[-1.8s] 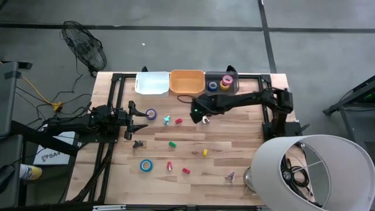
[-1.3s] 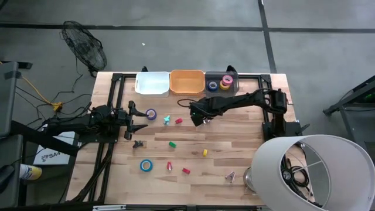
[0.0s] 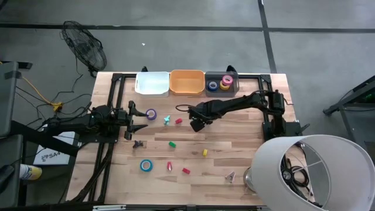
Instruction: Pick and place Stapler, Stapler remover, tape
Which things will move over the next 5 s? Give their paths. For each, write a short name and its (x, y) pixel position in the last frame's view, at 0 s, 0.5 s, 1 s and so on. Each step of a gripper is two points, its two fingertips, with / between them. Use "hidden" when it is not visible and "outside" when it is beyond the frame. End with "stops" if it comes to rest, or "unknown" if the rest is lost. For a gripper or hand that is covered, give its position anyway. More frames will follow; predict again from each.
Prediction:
robot's right gripper: (202, 123)/(209, 118) (204, 122)/(208, 120) (201, 120)/(203, 118) (191, 115)/(194, 113) (187, 107)/(190, 104) (190, 92)/(193, 89) (195, 89)/(195, 85) (198, 87)/(198, 83) (196, 86)/(197, 80) (197, 89)/(198, 80) (207, 110)/(208, 100)

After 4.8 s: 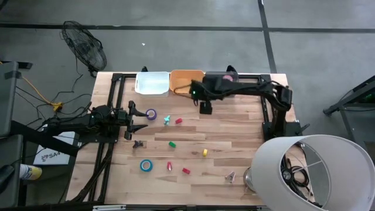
lamp with white shade: (312, 175) (312, 175) (312, 175) (312, 175) (315, 171) (318, 168) (317, 170) (317, 170) (316, 170) (314, 170) (306, 166)
robot's right gripper: (203, 102)/(205, 92) (212, 119)/(213, 110) (220, 136)/(223, 127) (234, 152)/(232, 142) (244, 165)/(239, 156) (241, 172)/(235, 164) (238, 176)/(230, 169) (237, 178)/(229, 171) (234, 178)/(228, 174) (230, 175)/(225, 171) (213, 160)/(212, 157)

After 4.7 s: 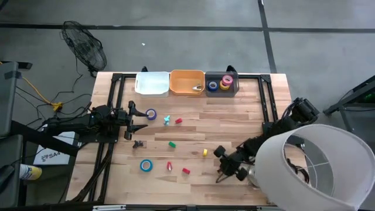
lamp with white shade: (313, 170) (302, 164) (291, 166) stops
robot's right gripper: (223, 170)/(220, 167) (210, 152)/(209, 149) (206, 144)/(205, 141) (204, 137)/(203, 134) (200, 126)/(200, 123) (194, 106)/(195, 103) (189, 86)/(191, 84) (189, 81)/(191, 79) (192, 84)/(194, 81) (193, 84)/(195, 81) (193, 84)/(196, 78)

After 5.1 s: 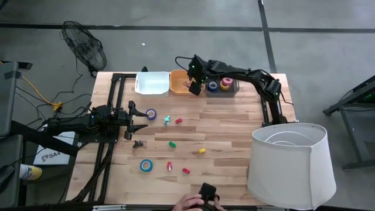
robot's right gripper: (193, 84)/(196, 78) (195, 96)/(197, 88) (205, 112)/(207, 104) (214, 131)/(215, 123) (213, 147)/(213, 139) (208, 153)/(206, 145) (207, 154)/(205, 146) (205, 154)/(203, 146) (204, 154)/(201, 147) (204, 153)/(202, 148) (203, 151)/(203, 149)

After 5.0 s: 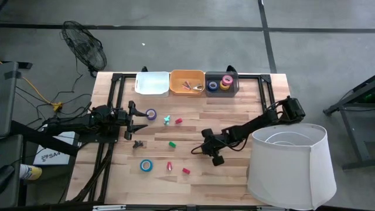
yellow mini stapler: (202, 151) (200, 147) (196, 140) (186, 134) (180, 120) (176, 111) stops
robot's left gripper: (149, 116)/(148, 125) (149, 116)/(148, 125) (149, 116)/(148, 125) (148, 115)/(148, 123) (146, 105)/(148, 114) (155, 103)/(157, 111) (171, 103)/(172, 112) (173, 104)/(175, 113) (174, 104)/(175, 113) (174, 107)/(174, 110) (174, 108)/(175, 112)
robot's right gripper: (203, 151)/(203, 149) (200, 143)/(200, 141) (196, 139)/(196, 137) (188, 135)/(188, 132) (181, 121)/(182, 118) (174, 113)/(174, 110) stops

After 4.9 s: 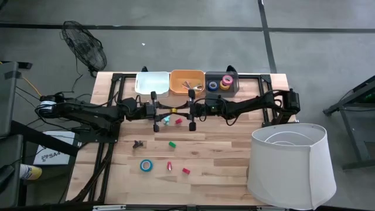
yellow mini stapler: (173, 110) (173, 110) (166, 97) hidden hidden (149, 87) (150, 88) (152, 88) hidden hidden hidden
robot's left gripper: (174, 108)/(175, 112) (174, 109)/(175, 112) (170, 97)/(171, 100) (155, 82)/(157, 84) (148, 80)/(150, 81) (150, 81)/(153, 84) (156, 81)/(159, 86) (158, 83)/(160, 88) (162, 87)/(163, 93) (167, 92)/(167, 98) (167, 97)/(167, 102)
robot's right gripper: (174, 112)/(174, 110) (174, 113)/(174, 107) (181, 107)/(183, 101) (183, 106)/(185, 100) (183, 105)/(185, 99) (184, 106)/(186, 100) (184, 118)/(184, 111) (183, 121)/(182, 115) (184, 120)/(184, 114) (190, 118)/(190, 112) (196, 115)/(196, 109)

